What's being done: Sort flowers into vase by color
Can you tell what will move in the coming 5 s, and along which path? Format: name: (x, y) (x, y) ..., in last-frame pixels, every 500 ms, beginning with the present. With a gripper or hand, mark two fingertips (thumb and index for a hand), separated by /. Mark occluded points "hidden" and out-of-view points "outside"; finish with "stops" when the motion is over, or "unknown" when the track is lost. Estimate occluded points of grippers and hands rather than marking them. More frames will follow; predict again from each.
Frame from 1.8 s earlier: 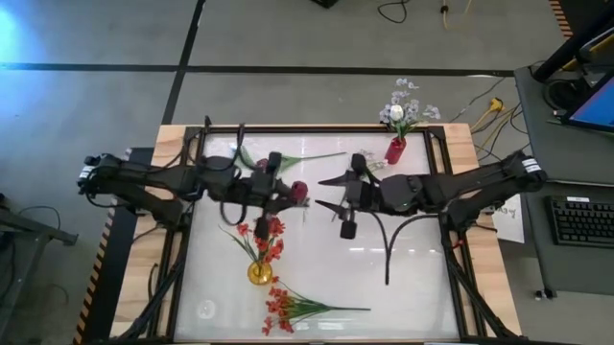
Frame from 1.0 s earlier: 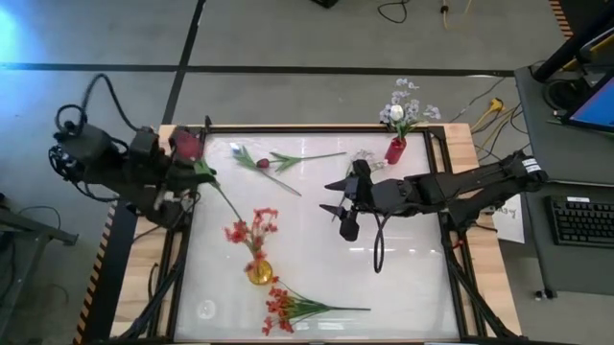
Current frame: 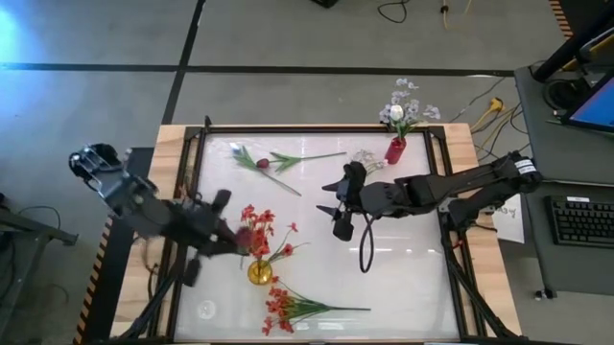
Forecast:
dark red tulip: (243, 243) (249, 259) (245, 255) (241, 249) stops
robot's left gripper: (250, 247)/(250, 247) (257, 263)/(257, 263) (253, 259)/(253, 259) (249, 249)/(249, 249) (250, 250)/(250, 257) (246, 247)/(243, 265) (231, 248)/(228, 267) (228, 246)/(227, 264) (228, 248)/(227, 267) (229, 247)/(228, 266) (223, 233)/(222, 252)
robot's right gripper: (318, 205)/(323, 189) (318, 206)/(323, 190) (318, 206)/(323, 190) (318, 206)/(323, 191) (318, 207)/(324, 191) (327, 226)/(332, 211) (324, 256)/(328, 240) (319, 303)/(321, 287) (317, 318)/(317, 302) (317, 310)/(318, 306) (324, 300)/(324, 299)

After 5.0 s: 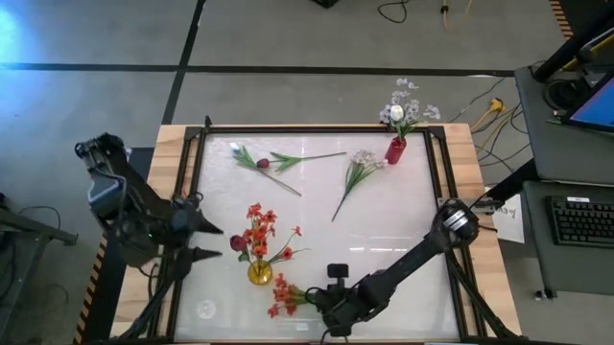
orange-red flower bunch: (301, 298) (313, 275) (326, 252) (338, 223) (351, 212) (354, 210) (356, 199) (358, 186) (361, 173) (353, 170) (351, 169)
robot's left gripper: (223, 233)/(222, 252) (220, 208)/(219, 230) (232, 194)/(231, 218) (255, 178)/(253, 196) (250, 188)/(248, 203) (241, 186)/(240, 200) (243, 191)/(242, 205) (245, 189)/(245, 202) (238, 176)/(239, 190) (249, 177)/(250, 192) (251, 179)/(252, 193)
robot's right gripper: (324, 300)/(324, 299) (355, 291)/(355, 289) (354, 262)/(354, 260) (345, 223)/(345, 221) (351, 218)/(351, 216) (351, 215)/(352, 214) (351, 215)/(351, 214) (351, 203)/(351, 202) (346, 185)/(347, 183) (340, 179)/(341, 177) (339, 179)/(340, 178)

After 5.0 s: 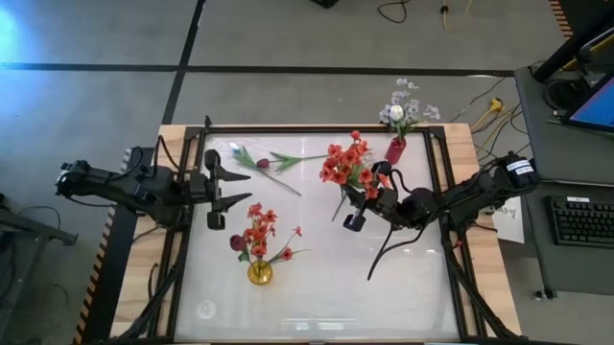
orange-red flower bunch: (351, 170) (355, 160) (374, 140) (363, 151) (340, 173) (301, 177) (273, 179) (267, 176) (250, 172) (214, 162) (187, 162)
human hand: outside outside outside outside (86, 149)/(87, 156) (108, 86)/(107, 93) (124, 40)/(121, 48) outside outside outside outside
robot's left gripper: (251, 179)/(252, 193) (256, 182)/(257, 196) (255, 180)/(256, 194) (254, 178)/(256, 192) (249, 174)/(249, 190) (268, 177)/(267, 195) (276, 173)/(276, 197) (282, 174)/(282, 189) (277, 178)/(277, 179) (222, 169)/(222, 169) (208, 188)/(208, 188)
robot's right gripper: (339, 179)/(340, 178) (343, 171)/(344, 169) (373, 153)/(374, 152) (357, 171)/(357, 170) (321, 189)/(322, 187) (286, 188)/(287, 186) (279, 187)/(280, 185) (277, 183)/(278, 181) (276, 188)/(279, 177) (298, 189)/(300, 172) (317, 196)/(319, 180)

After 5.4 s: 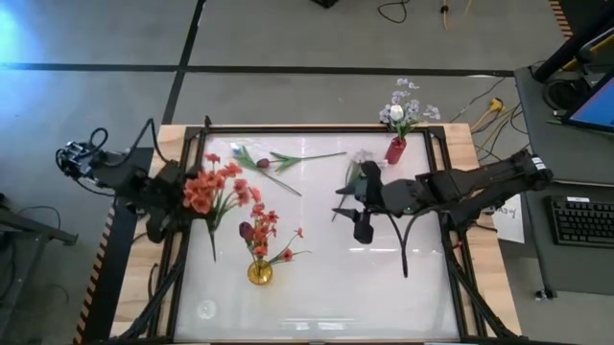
orange-red flower bunch: (214, 197) (209, 234) (218, 254) (239, 251) (246, 250) (250, 255) (252, 263) (253, 266) (256, 270) (260, 273) (264, 272)
robot's left gripper: (219, 214)/(219, 214) (212, 255)/(212, 255) (226, 262)/(226, 262) (248, 254)/(248, 254) (252, 255)/(252, 255) (253, 256)/(254, 260) (252, 256)/(256, 271) (246, 258)/(249, 278) (234, 261)/(233, 281) (227, 241)/(226, 259) (224, 215)/(226, 234)
robot's right gripper: (334, 208)/(337, 193) (333, 211)/(337, 196) (330, 211)/(333, 195) (330, 213)/(333, 198) (330, 215)/(333, 200) (330, 215)/(333, 200) (330, 215)/(333, 200) (330, 215)/(333, 200) (330, 215)/(333, 200) (331, 213)/(336, 200) (347, 197)/(356, 190)

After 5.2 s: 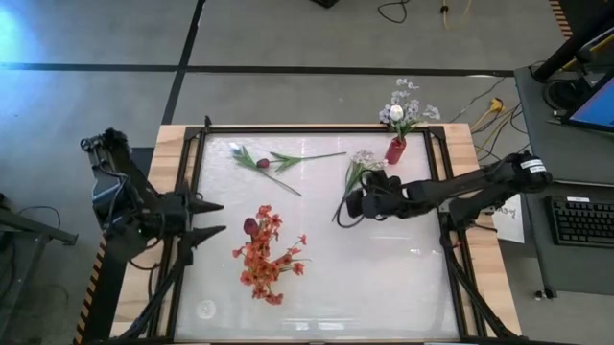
white flower bunch: (358, 175) (355, 176) (352, 177) (349, 178) (353, 181) (350, 192) (342, 189) (324, 170) (340, 173) (352, 176) (352, 177)
robot's left gripper: (224, 207)/(226, 225) (223, 178)/(228, 194) (219, 168)/(224, 184) (219, 169)/(225, 184) (220, 169)/(225, 184) (222, 171)/(228, 187) (223, 172)/(229, 187) (240, 194)/(240, 214) (279, 198)/(278, 219) (325, 189)/(323, 209) (342, 191)/(341, 203)
robot's right gripper: (351, 192)/(361, 187) (350, 183)/(361, 179) (344, 186)/(355, 184) (338, 179)/(354, 177) (344, 192)/(355, 187) (351, 207)/(354, 205) (346, 202)/(347, 202) (328, 185)/(329, 185) (332, 186)/(332, 184) (335, 190)/(335, 189) (336, 190)/(336, 189)

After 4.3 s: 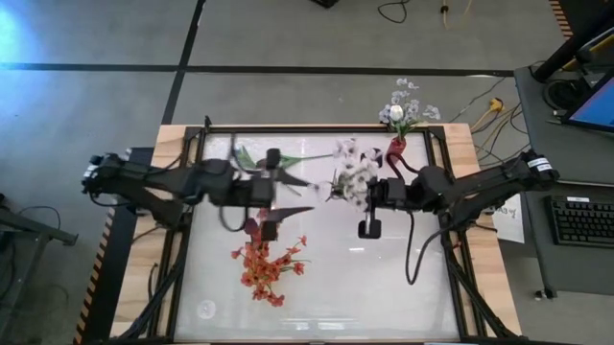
white flower bunch: (352, 176) (352, 176) (352, 176) (350, 156) (356, 159) (370, 142) (384, 125) (405, 116) (426, 107) stops
robot's left gripper: (314, 187)/(313, 207) (341, 189)/(339, 207) (338, 191)/(338, 192) (327, 172)/(327, 172) (333, 175)/(333, 175) (326, 168)/(328, 176) (289, 150)/(292, 169) (257, 147)/(260, 166) (250, 125)/(256, 142) (244, 116)/(251, 132) (244, 114)/(252, 130)
robot's right gripper: (335, 188)/(335, 187) (336, 190)/(336, 189) (333, 191)/(333, 184) (333, 191)/(336, 170) (329, 179)/(333, 162) (330, 167)/(330, 166) (367, 138)/(368, 137) (416, 126)/(416, 126) (415, 114)/(416, 113) (417, 116)/(418, 115) (419, 109)/(420, 109)

